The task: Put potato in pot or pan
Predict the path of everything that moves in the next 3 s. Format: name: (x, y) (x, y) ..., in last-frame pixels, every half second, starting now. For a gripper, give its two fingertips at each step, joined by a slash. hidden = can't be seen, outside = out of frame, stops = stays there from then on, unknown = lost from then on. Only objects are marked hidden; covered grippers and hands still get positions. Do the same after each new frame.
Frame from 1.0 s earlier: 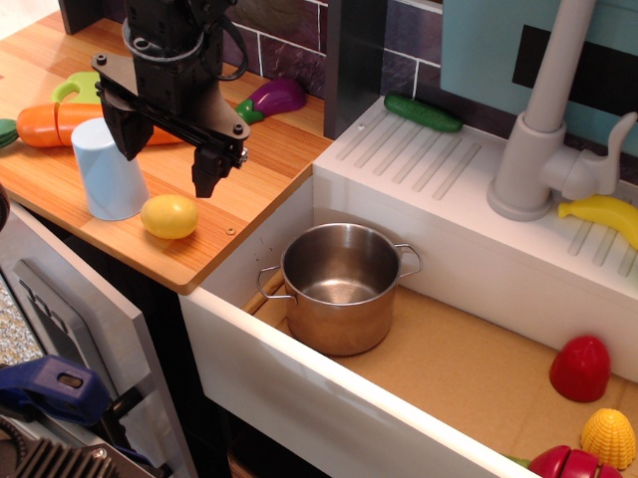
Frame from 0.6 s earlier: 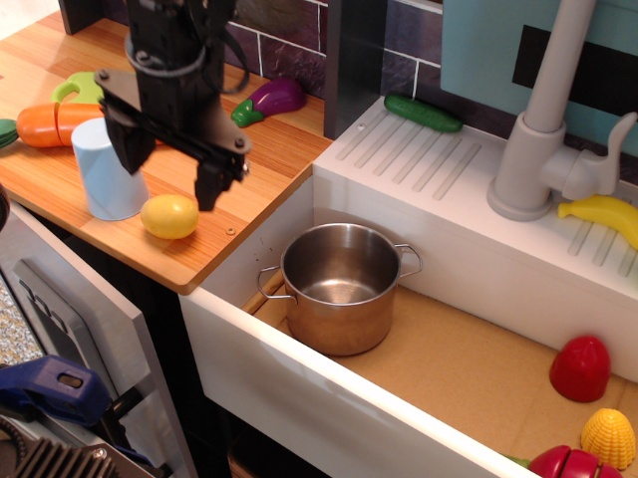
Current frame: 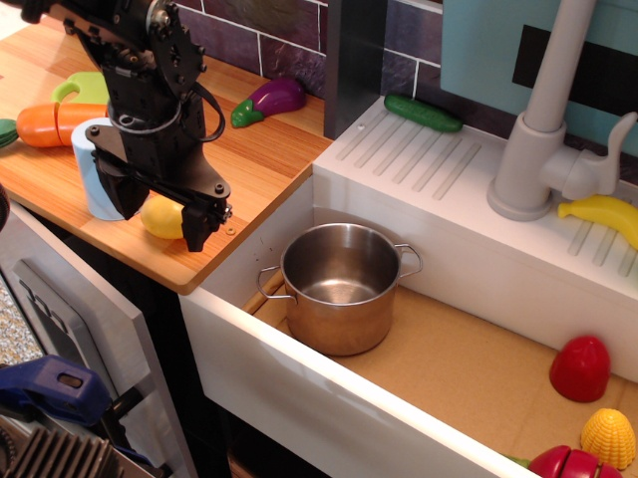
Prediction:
yellow toy potato: (169, 216) (169, 216) (169, 216) (168, 217) (169, 220) (257, 214) (306, 207)
black robot gripper: (127, 218)/(194, 250) (133, 209)/(197, 240) (141, 201)/(201, 232) (141, 213)/(198, 240) (144, 220)/(199, 243) (227, 214)/(291, 238) (276, 207)/(341, 231)

